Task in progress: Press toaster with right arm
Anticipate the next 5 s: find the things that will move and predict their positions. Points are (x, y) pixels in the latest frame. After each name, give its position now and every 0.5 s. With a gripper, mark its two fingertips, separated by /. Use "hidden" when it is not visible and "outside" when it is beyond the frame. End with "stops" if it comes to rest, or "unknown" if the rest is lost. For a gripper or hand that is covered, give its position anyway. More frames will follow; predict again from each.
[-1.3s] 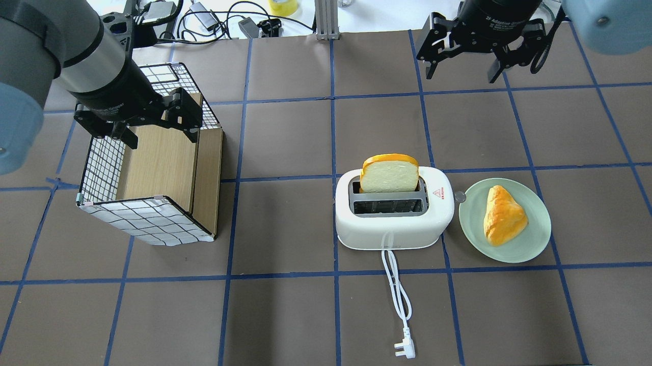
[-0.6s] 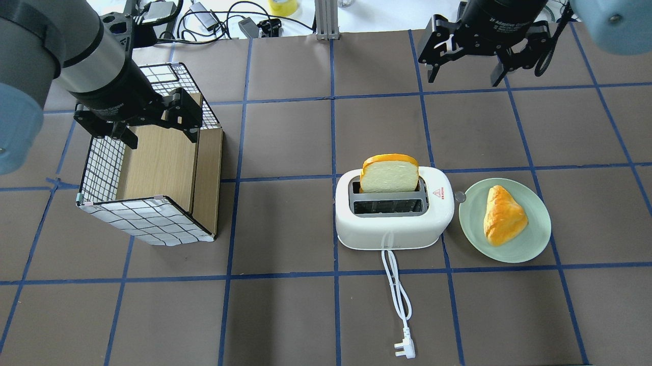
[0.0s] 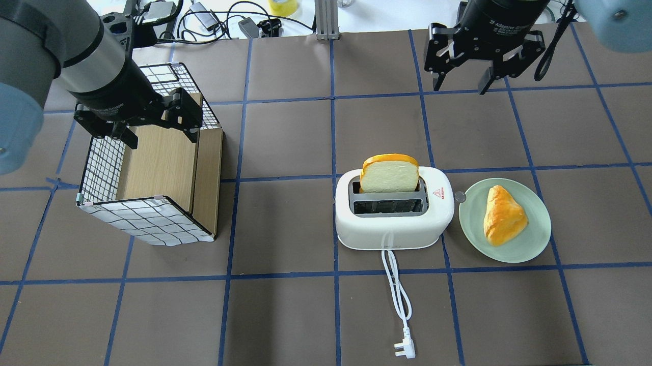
robot's right gripper: (432, 83)/(486, 87) (460, 107)/(464, 107) (483, 138)/(484, 138) (493, 170)/(493, 170) (477, 200)/(477, 200) (466, 198)/(466, 198) (465, 195)/(465, 195) (461, 198)/(461, 198) (460, 200)/(460, 200) stops

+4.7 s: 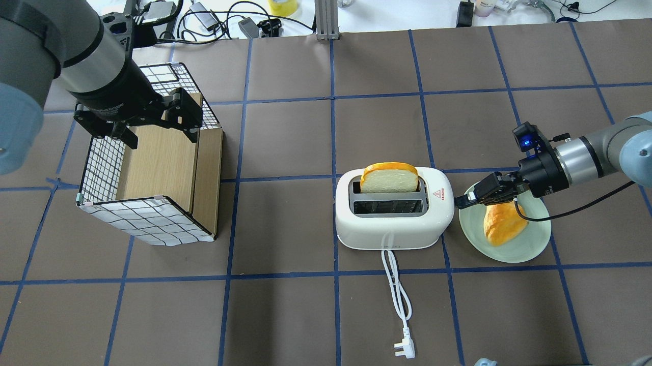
robot's right gripper: (458, 204)/(458, 204) (458, 204)/(458, 204) (456, 209)/(456, 210) (453, 216)/(453, 216) (452, 217)/(452, 218) (452, 218)/(452, 218) (460, 206)/(460, 206) (497, 177)/(497, 177) (524, 118)/(525, 118) (491, 110)/(492, 110) (456, 92)/(487, 95)

